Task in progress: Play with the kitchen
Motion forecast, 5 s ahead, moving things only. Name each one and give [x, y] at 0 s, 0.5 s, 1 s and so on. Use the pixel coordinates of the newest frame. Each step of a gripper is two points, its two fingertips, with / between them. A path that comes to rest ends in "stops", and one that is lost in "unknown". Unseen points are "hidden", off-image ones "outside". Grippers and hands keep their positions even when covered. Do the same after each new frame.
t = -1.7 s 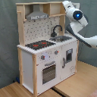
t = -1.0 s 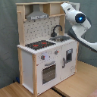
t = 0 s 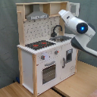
gripper: [63, 15]/[68, 23] [61, 23]/[67, 30] [58, 32]/[65, 38] [55, 42]/[63, 45] [52, 54]/[59, 56] [50, 62]/[57, 63] [48, 61]/[56, 61] [48, 60]/[55, 59] [48, 60]/[55, 59] [49, 61]/[56, 59] [50, 62]/[56, 59]

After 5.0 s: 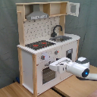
gripper: [50, 62]/[56, 59] [48, 60]/[54, 57] [44, 59]/[50, 56] [41, 58]/[47, 55] [42, 60]/[48, 57] [47, 60]/[53, 57] [51, 59]/[57, 56] [56, 59]/[61, 56] [60, 57]/[66, 54] [59, 54]/[65, 53] [57, 53]/[63, 53]

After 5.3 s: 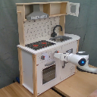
gripper: [55, 54]/[61, 54] [53, 53]/[59, 54] [53, 56]/[58, 58] [54, 59]/[59, 61] [55, 61]/[59, 64] [57, 63]/[60, 67] [59, 61]/[62, 66] [60, 61]/[62, 67] [60, 62]/[62, 68] [60, 62]/[61, 70] [60, 62]/[60, 70]

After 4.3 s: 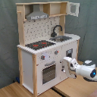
gripper: [60, 62]/[62, 69] [60, 62]/[61, 70] [59, 61]/[59, 68] [56, 60]/[56, 68] [53, 59]/[53, 67] [53, 63]/[54, 70] [56, 60]/[57, 68] [58, 54]/[59, 62] [58, 50]/[59, 57] [58, 46]/[60, 53] [59, 42]/[62, 49]

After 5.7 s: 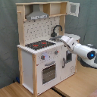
gripper: [61, 40]/[64, 45] [61, 38]/[66, 43] [62, 38]/[68, 42] [62, 40]/[68, 42] [63, 38]/[69, 40] [66, 31]/[73, 33] [70, 24]/[78, 27] [74, 20]/[81, 24] [77, 16]/[83, 22] [80, 15]/[85, 21] [82, 14]/[87, 21]

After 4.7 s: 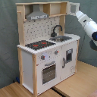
gripper: [80, 14]/[86, 21] [83, 13]/[88, 21] [87, 11]/[90, 20] [89, 9]/[91, 18] [91, 7]/[90, 17] [90, 7]/[89, 17] [91, 5]/[89, 15] [90, 6]/[87, 15] [87, 6]/[85, 15] [85, 7]/[82, 15] [83, 11]/[83, 11]

